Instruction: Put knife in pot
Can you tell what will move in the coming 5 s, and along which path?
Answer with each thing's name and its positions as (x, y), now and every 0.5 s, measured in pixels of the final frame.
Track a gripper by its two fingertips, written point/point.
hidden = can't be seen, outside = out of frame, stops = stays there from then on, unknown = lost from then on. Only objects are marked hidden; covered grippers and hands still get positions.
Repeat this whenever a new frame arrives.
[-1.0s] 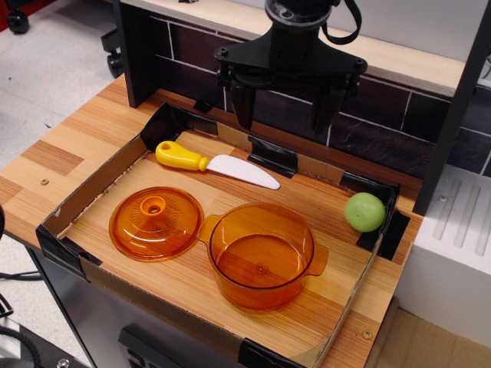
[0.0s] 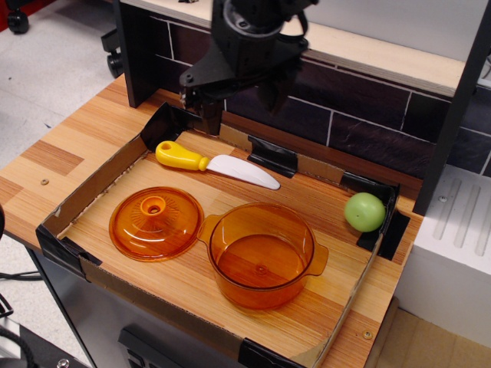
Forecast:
toy knife with yellow handle: (216, 165) (216, 165) (216, 165) (216, 165) (216, 165) (216, 165) (216, 165) (222, 162) (238, 131) (234, 146) (226, 192)
black robot gripper: (213, 135)/(275, 114) (191, 143)/(235, 113) (176, 154)/(206, 128) (165, 158)/(193, 129) (166, 164)/(195, 133) (166, 176)/(195, 144) (170, 177)/(197, 149) (175, 172)/(197, 151) (188, 146)/(207, 125) (178, 154)/(204, 134) (164, 188)/(198, 169)

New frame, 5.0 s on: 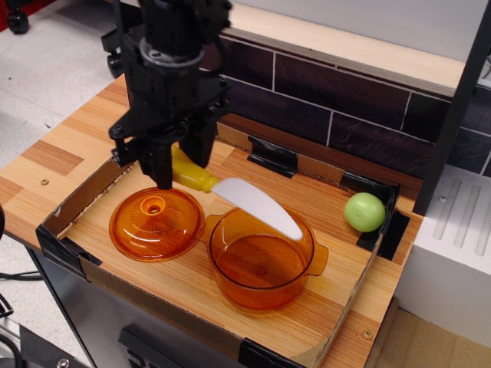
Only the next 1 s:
toy knife with yellow handle: (226, 192) (215, 175) (213, 188)
black robot gripper: (164, 188)/(198, 169) (151, 172)/(185, 152) (151, 182)/(183, 163)

